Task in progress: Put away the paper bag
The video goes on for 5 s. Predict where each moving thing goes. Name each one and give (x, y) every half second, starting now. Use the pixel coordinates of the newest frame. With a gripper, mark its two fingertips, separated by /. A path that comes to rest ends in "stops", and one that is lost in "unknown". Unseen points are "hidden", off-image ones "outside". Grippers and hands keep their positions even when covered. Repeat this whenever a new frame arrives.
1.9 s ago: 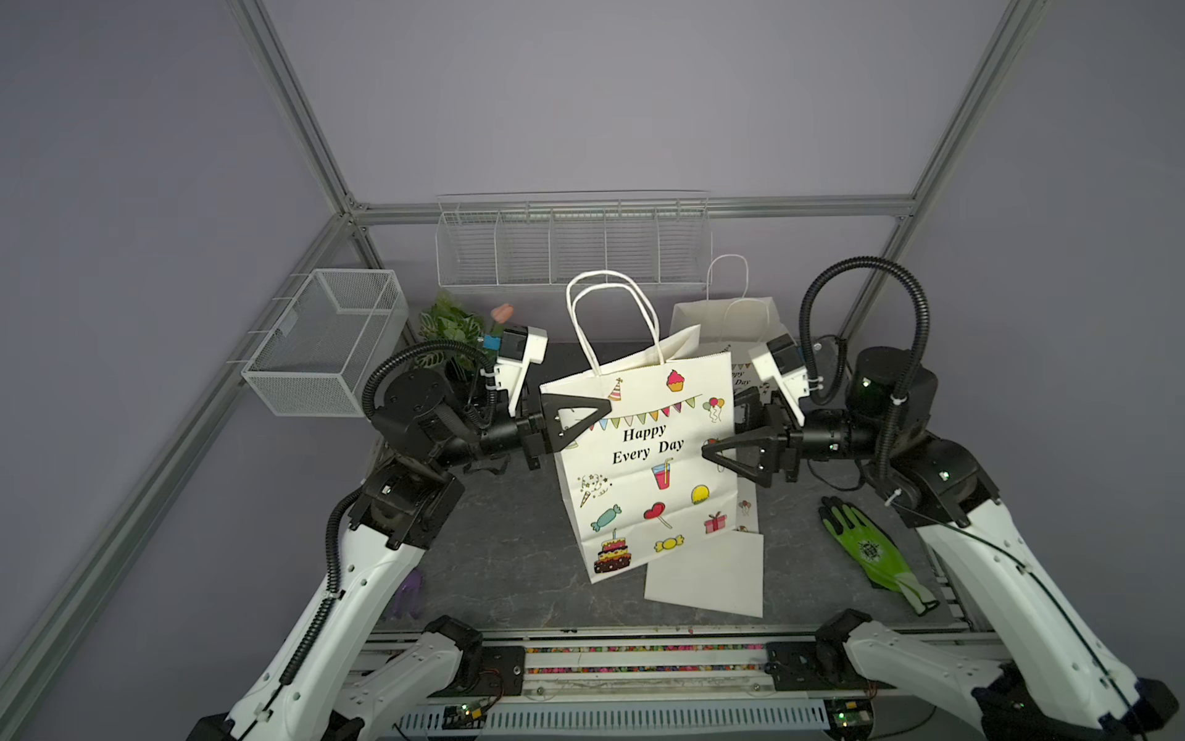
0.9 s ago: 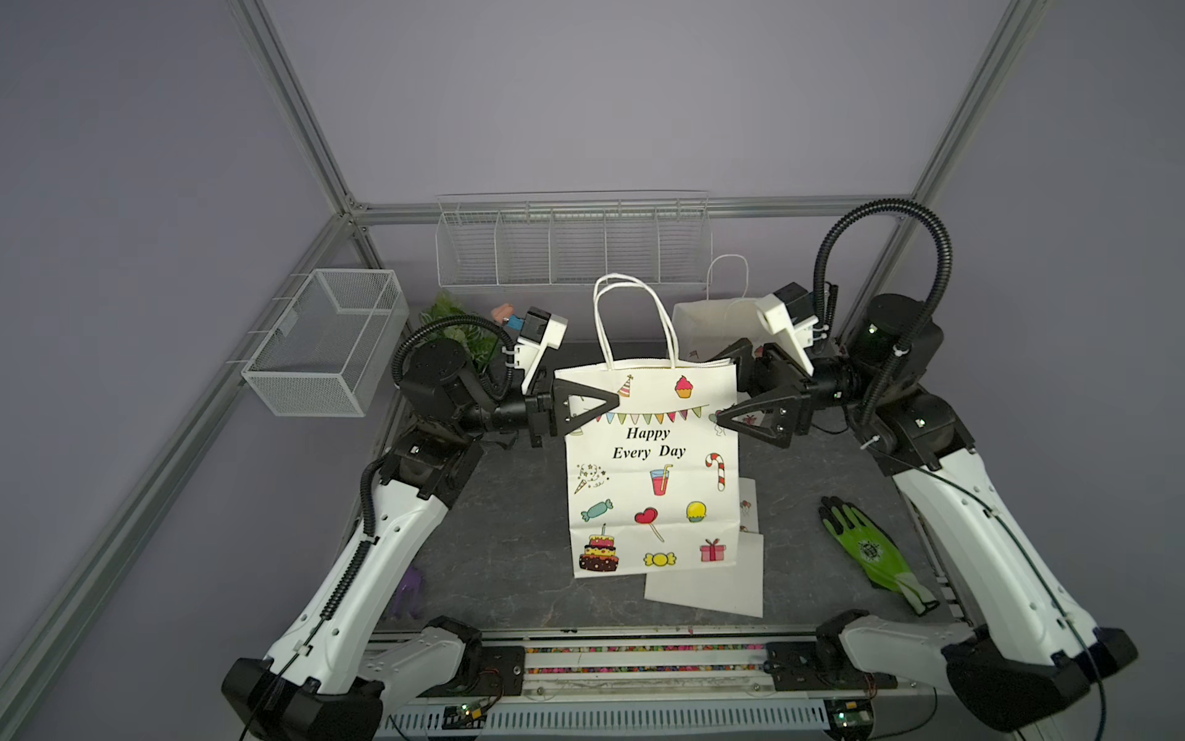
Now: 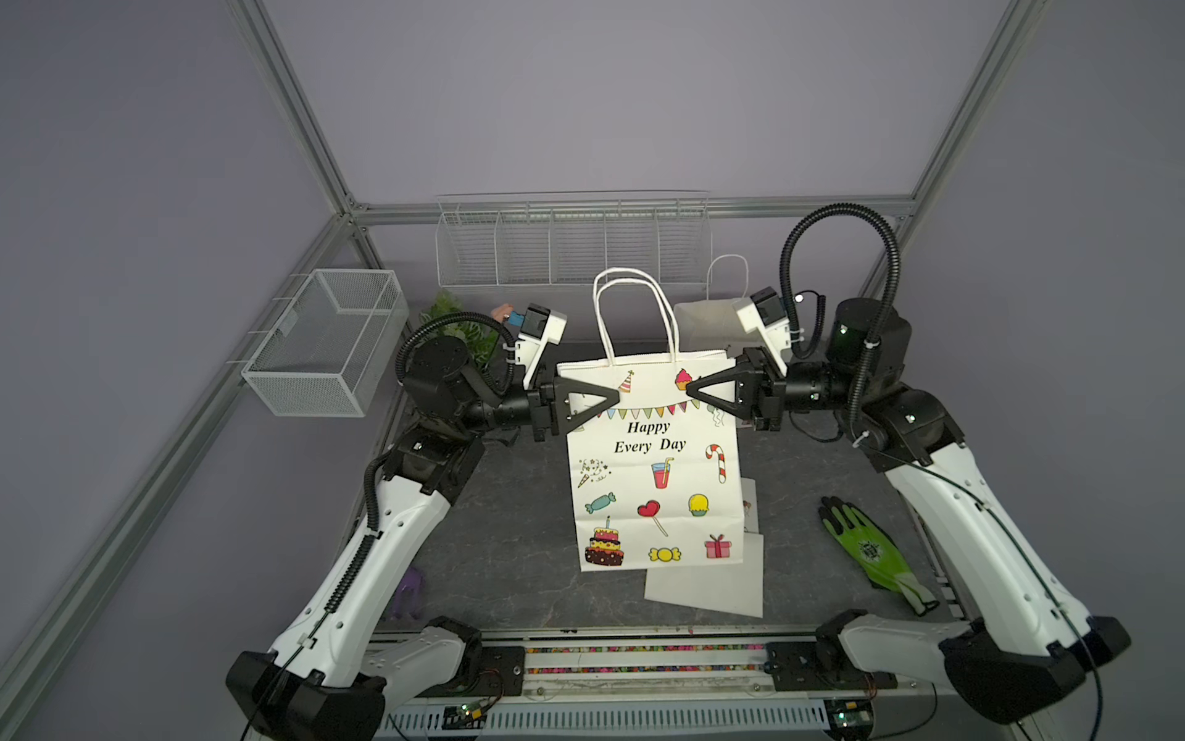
white printed paper gift bag: (652, 454) (678, 413) (674, 395) (656, 383) (650, 390) (654, 395) (657, 389) (660, 390) (672, 415) (672, 419) (667, 411)
robot's left gripper: (615, 390)/(617, 398) (571, 395)/(589, 435) (582, 420)/(594, 449) (604, 396)/(621, 414) (599, 372)/(612, 388) (616, 395)/(625, 405) (615, 415)/(620, 420) (615, 434)/(615, 434) (554, 400)/(589, 426) (558, 342)/(587, 368) (585, 358)/(595, 374)
robot's right gripper: (686, 385)/(686, 384) (722, 358)/(722, 357) (718, 330)/(718, 329) (693, 318)/(692, 318) (688, 334)/(687, 333) (689, 331)/(688, 330) (690, 326)/(690, 326) (697, 324)/(697, 323) (708, 349)/(707, 348) (709, 357)/(709, 356) (692, 340)/(692, 340)

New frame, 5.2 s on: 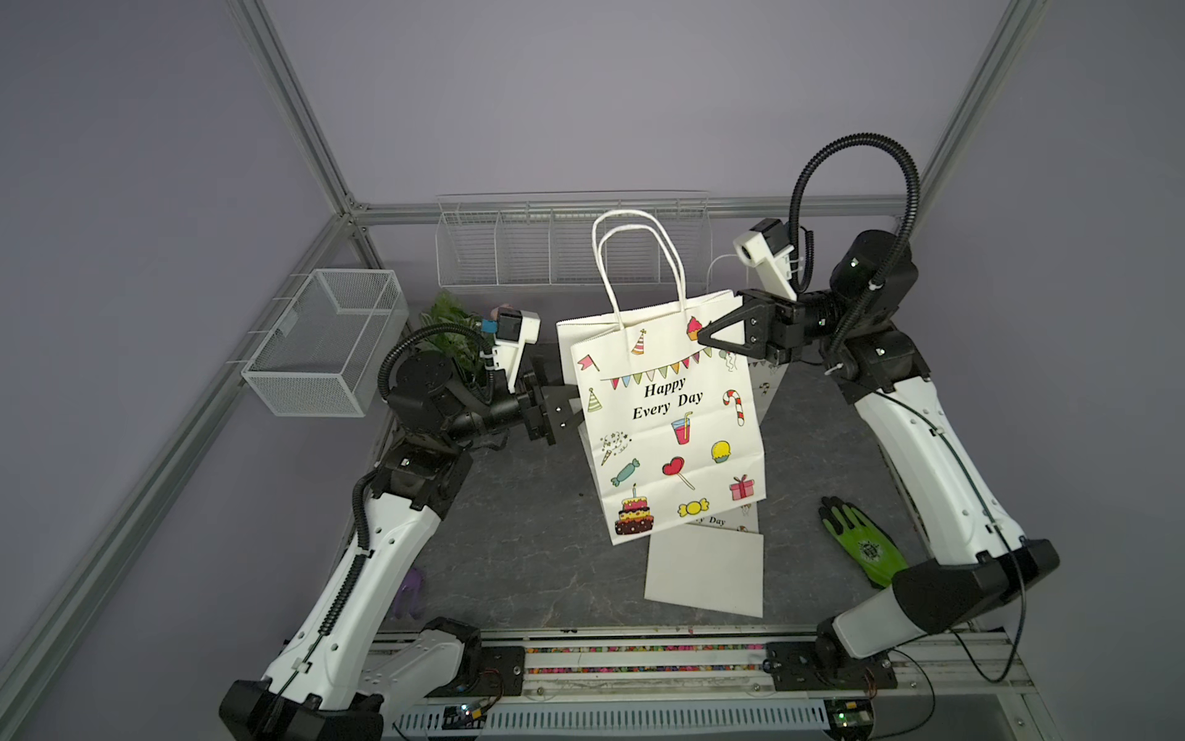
white printed paper gift bag: (665, 408) (665, 405) (665, 402) (666, 395) (668, 386) (655, 369) (656, 367) (657, 366) (659, 364) (667, 360) (673, 358)
robot's left gripper: (587, 365)/(604, 394) (590, 401)/(600, 414) (596, 400)/(605, 414) (545, 422)/(577, 446) (554, 399)/(574, 410) (561, 369)/(575, 388) (577, 381)/(585, 395) (589, 387)/(592, 396) (603, 391)/(603, 391) (567, 380)/(583, 400) (574, 379)/(581, 395)
robot's right gripper: (699, 336)/(698, 335) (702, 334)/(701, 334) (703, 333)/(702, 332) (707, 330)/(706, 329) (708, 317)/(707, 317) (688, 299)/(687, 299) (689, 298)/(689, 298) (688, 299)/(688, 298) (688, 298)/(687, 298) (706, 291)/(705, 291) (713, 287)/(713, 287)

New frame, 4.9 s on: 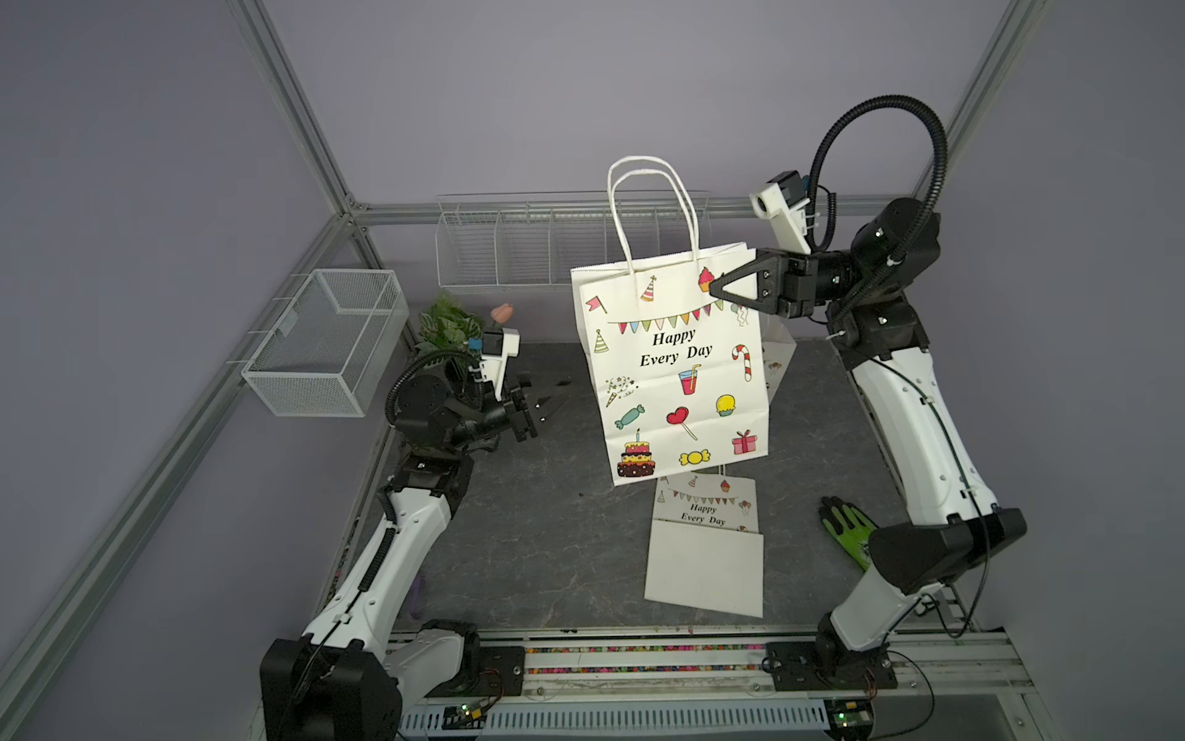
white printed paper gift bag: (674, 358) (668, 358) (665, 358) (657, 365) (667, 343) (665, 343) (656, 344) (645, 349) (635, 360) (634, 366) (630, 372)
robot's left gripper: (571, 379)/(578, 393) (588, 384)/(591, 393) (595, 387)/(595, 387) (593, 377)/(602, 403) (603, 395)/(612, 421) (574, 379)/(585, 397) (584, 379)/(589, 387) (587, 380)/(590, 384) (580, 371)/(586, 379) (581, 372)/(584, 375) (582, 369)/(582, 370)
robot's right gripper: (714, 288)/(713, 288) (706, 288)/(705, 288) (702, 289)/(702, 289) (695, 293)/(694, 292) (710, 271)/(709, 271) (709, 271)/(708, 271) (698, 277)/(697, 277) (690, 283)/(689, 283) (672, 300)/(671, 300) (671, 307)/(670, 307) (664, 321)/(659, 321)

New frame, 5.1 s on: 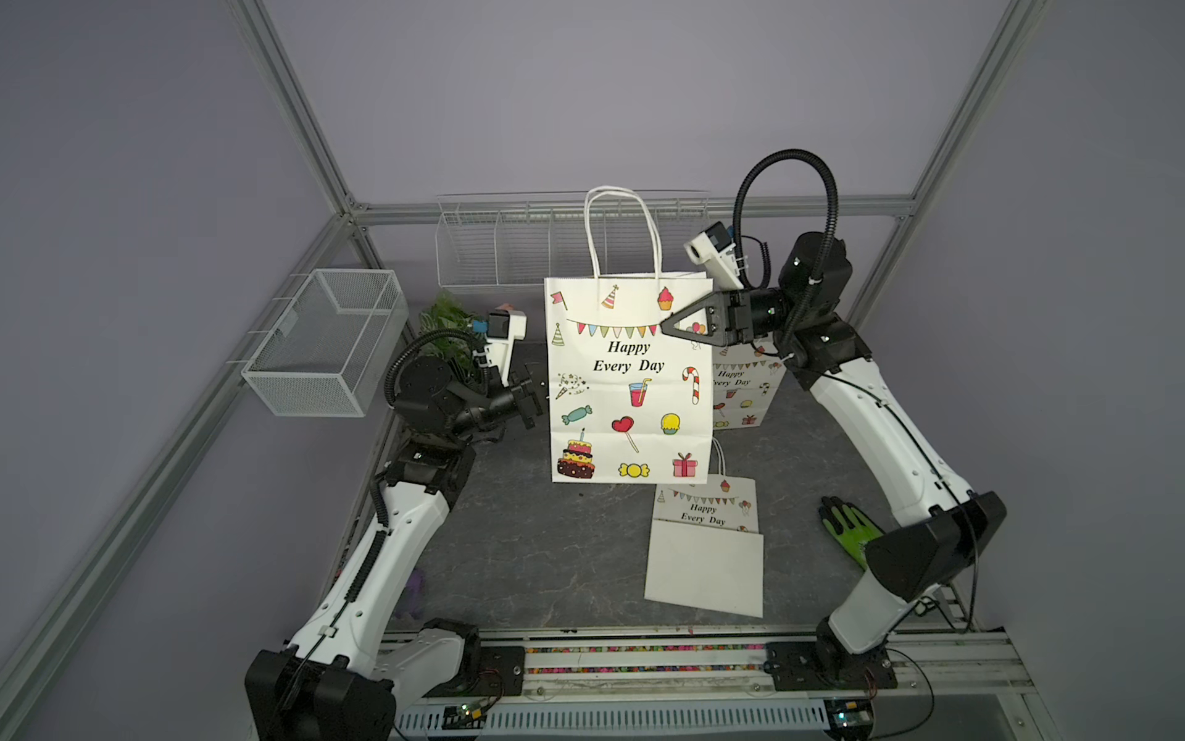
white printed paper gift bag: (629, 372) (629, 379) (626, 385) (626, 377) (624, 384) (621, 389) (631, 389) (644, 391) stops
robot's left gripper: (582, 369)/(582, 369) (584, 366)/(584, 366) (587, 373)/(587, 373) (587, 371)/(587, 371) (587, 379)/(587, 379) (585, 380)/(585, 380) (576, 376)/(589, 384) (514, 355)/(543, 356) (564, 355)/(572, 373) (592, 374)/(600, 395) (608, 400)/(615, 409)
robot's right gripper: (664, 326)/(657, 325) (671, 384)/(661, 374) (691, 386)/(687, 362) (684, 378)/(681, 357) (667, 385)/(673, 371) (654, 386)/(657, 382) (659, 386)/(659, 386) (689, 378)/(689, 377) (687, 382)/(687, 382) (678, 374)/(678, 373) (675, 381)/(675, 380)

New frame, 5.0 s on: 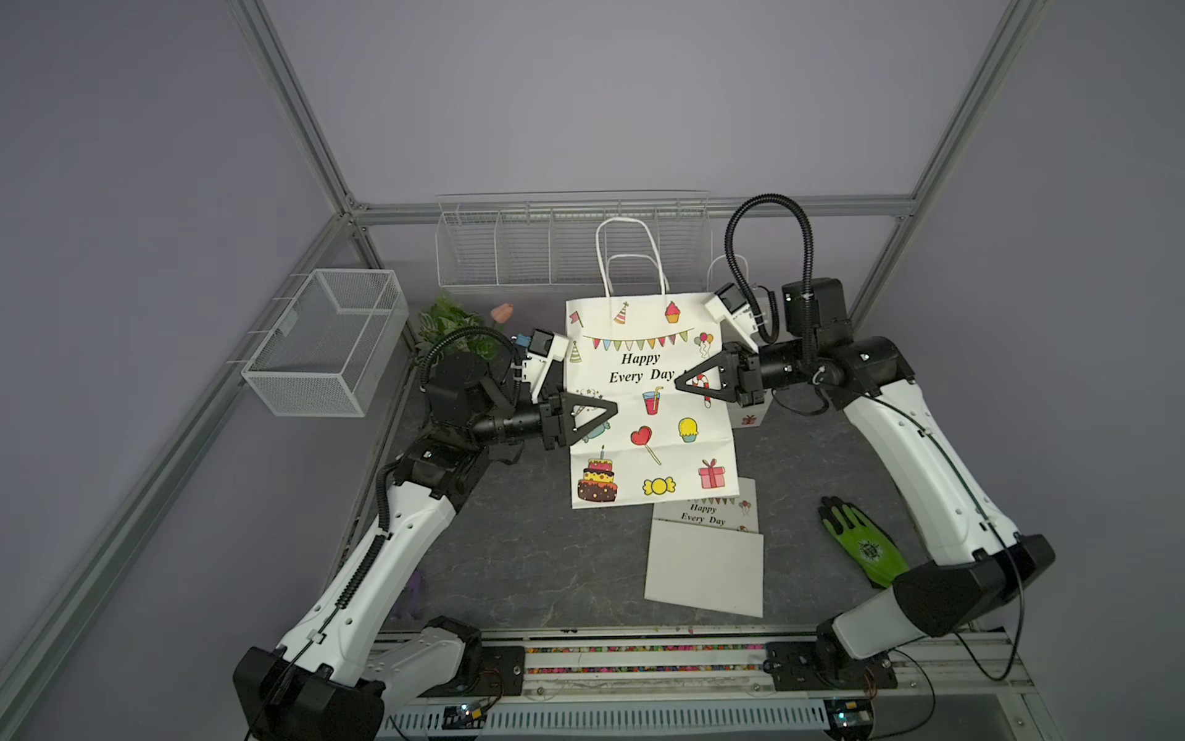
white printed paper gift bag: (650, 395) (655, 398) (654, 400) (652, 400) (654, 396) (660, 390) (660, 384) (664, 374) (673, 363) (675, 358) (677, 353)
robot's left gripper: (608, 401)/(615, 410) (609, 416)/(610, 416) (608, 414)/(608, 415) (609, 412)/(610, 412) (609, 416)/(609, 417) (611, 408)/(611, 408) (611, 412)/(611, 412) (605, 400)/(617, 423) (569, 406)/(587, 436) (612, 412)/(627, 433) (619, 404)/(628, 424)
robot's right gripper: (676, 381)/(676, 381) (693, 382)/(692, 380) (696, 406)/(690, 390) (692, 420)/(688, 392) (709, 391)/(708, 370) (695, 419)/(684, 394) (692, 420)/(690, 412) (692, 417)/(692, 416) (711, 395)/(711, 394) (712, 381)/(712, 380) (707, 389)/(706, 388)

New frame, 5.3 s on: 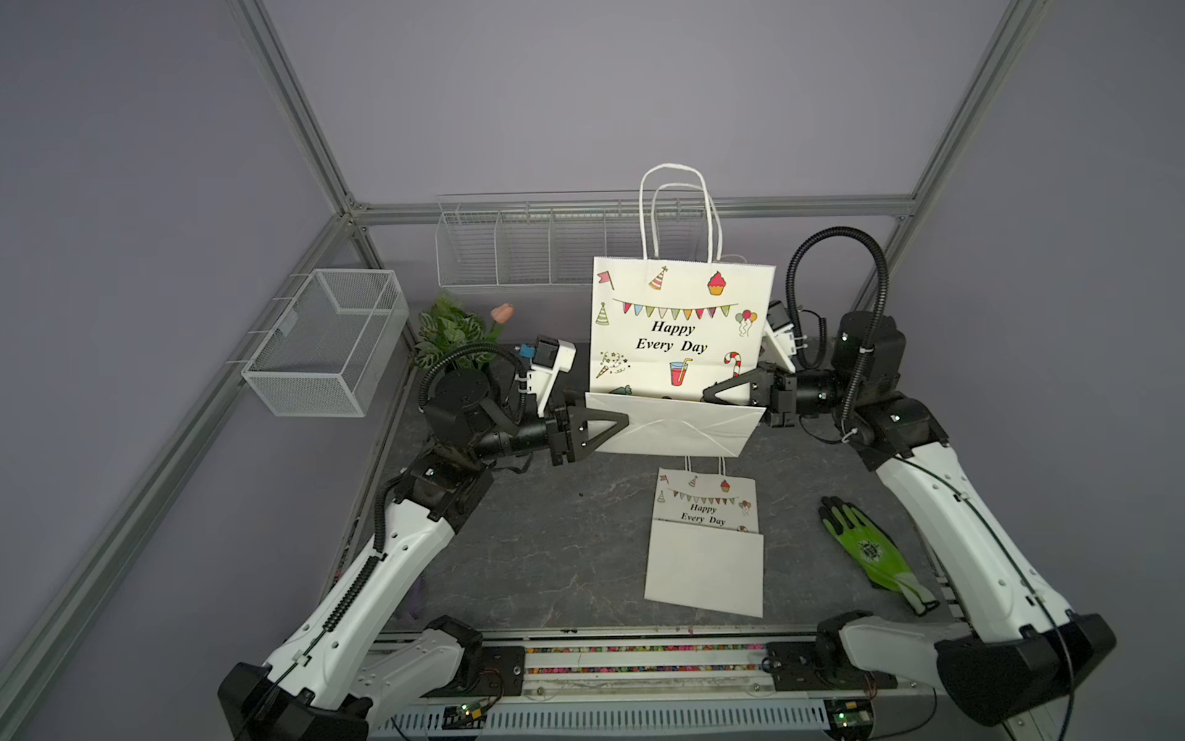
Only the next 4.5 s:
robot's left gripper: (619, 405)/(626, 420) (620, 409)/(620, 409) (613, 408)/(614, 408) (614, 405)/(614, 405) (611, 408)/(611, 408) (613, 410)/(613, 410) (616, 405)/(616, 406) (609, 393)/(623, 413) (617, 396)/(618, 397) (617, 396)/(617, 396)
robot's right gripper: (703, 393)/(703, 393) (710, 400)/(706, 386) (751, 396)/(747, 368) (726, 410)/(726, 383) (718, 398)/(726, 375) (713, 399)/(705, 374) (713, 396)/(711, 388) (710, 392)/(710, 392) (705, 404)/(707, 396) (705, 413)/(707, 396)

